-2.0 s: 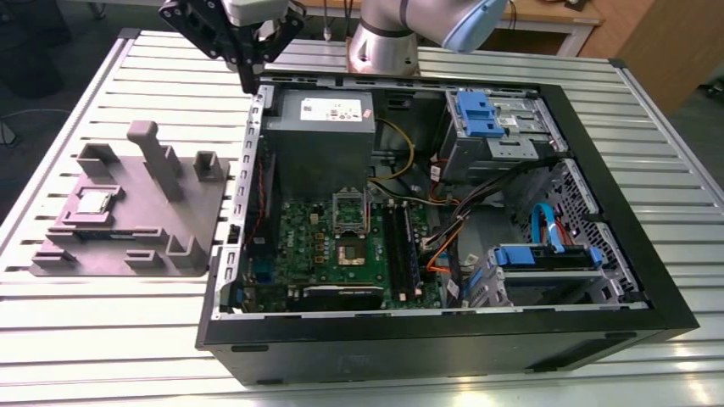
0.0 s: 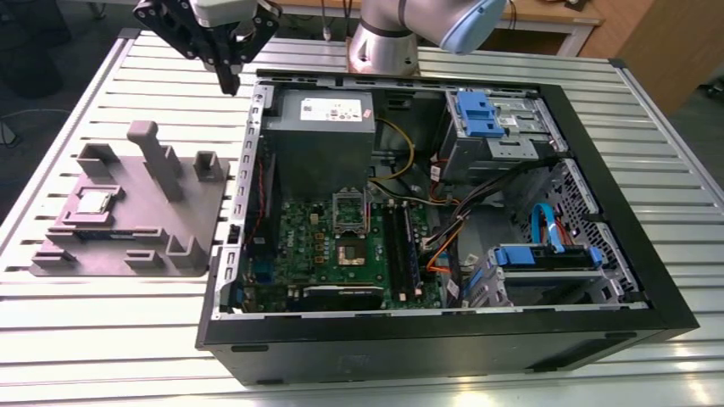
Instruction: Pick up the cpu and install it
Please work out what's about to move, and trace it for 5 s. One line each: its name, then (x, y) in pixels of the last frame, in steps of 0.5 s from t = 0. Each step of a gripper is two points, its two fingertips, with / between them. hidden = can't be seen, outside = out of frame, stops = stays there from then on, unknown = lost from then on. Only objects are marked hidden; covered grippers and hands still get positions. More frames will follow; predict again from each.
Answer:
gripper: (234, 93)/(233, 93) (232, 94)/(232, 94) (230, 94)/(230, 94) (229, 94)/(229, 94) (228, 94)/(227, 94) (225, 94)/(225, 94) (223, 94)/(222, 94) (220, 94)/(220, 94) stops

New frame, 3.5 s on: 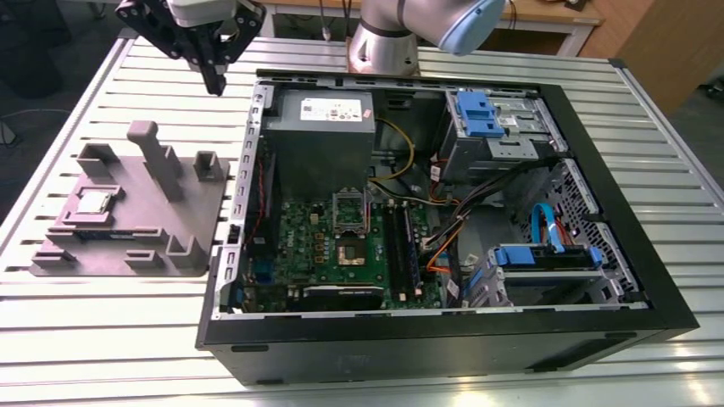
gripper: (220, 94)/(220, 94) (218, 94)/(217, 94) (216, 94)/(216, 94) (215, 94)/(215, 94) (213, 94)/(213, 94) (211, 94)/(211, 94) (209, 94)/(209, 94) stops

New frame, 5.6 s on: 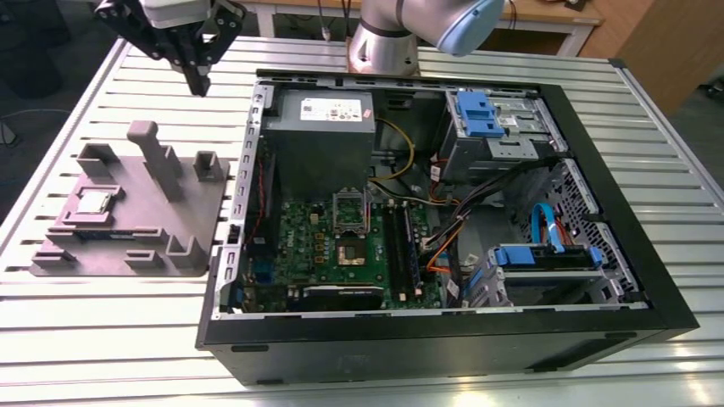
gripper: (204, 95)/(204, 95) (203, 95)/(203, 95) (202, 95)/(202, 95) (202, 95)/(201, 95) (201, 95)/(200, 95) (200, 96)/(199, 96) (199, 96)/(198, 96) (198, 96)/(197, 96) (196, 96)/(195, 96) (192, 97)/(192, 97) (186, 97)/(185, 97)

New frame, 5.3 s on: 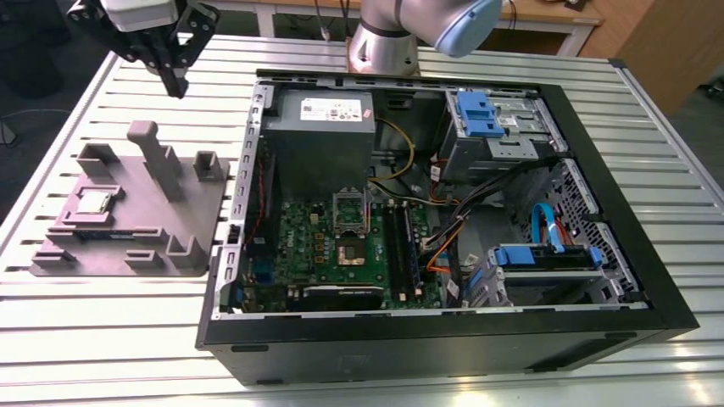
gripper: (182, 97)/(182, 97) (178, 97)/(177, 97) (175, 98)/(174, 98) (171, 98)/(171, 98) (168, 98)/(168, 98) (166, 99)/(166, 99) (164, 99)/(164, 99) (162, 99)/(161, 99) stops

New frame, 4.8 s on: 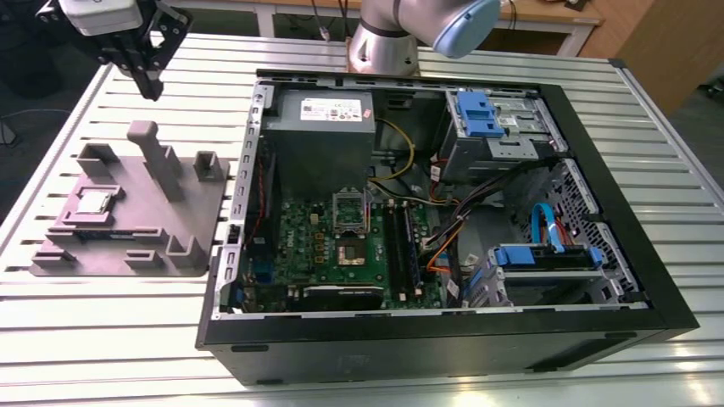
gripper: (157, 100)/(157, 100) (156, 100)/(155, 100) (154, 100)/(154, 100) (153, 100)/(152, 100) (151, 101)/(151, 101) (150, 101)/(150, 101) (149, 101)/(149, 101) (148, 101)/(147, 101) (147, 101)/(146, 101) (145, 101)/(144, 101) (136, 101)/(136, 101)

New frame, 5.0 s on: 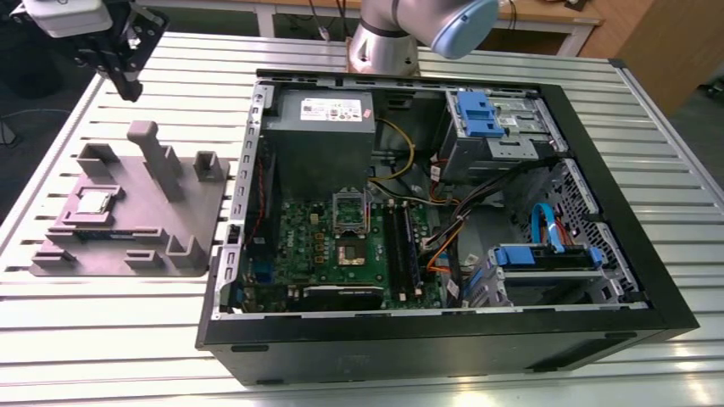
gripper: (136, 101)/(136, 101) (125, 101)/(124, 101) (112, 101)/(112, 101) (93, 101)/(93, 101) (77, 103)/(76, 103) (61, 106)/(60, 106) (44, 107)/(43, 107) (30, 107)/(29, 107) stops

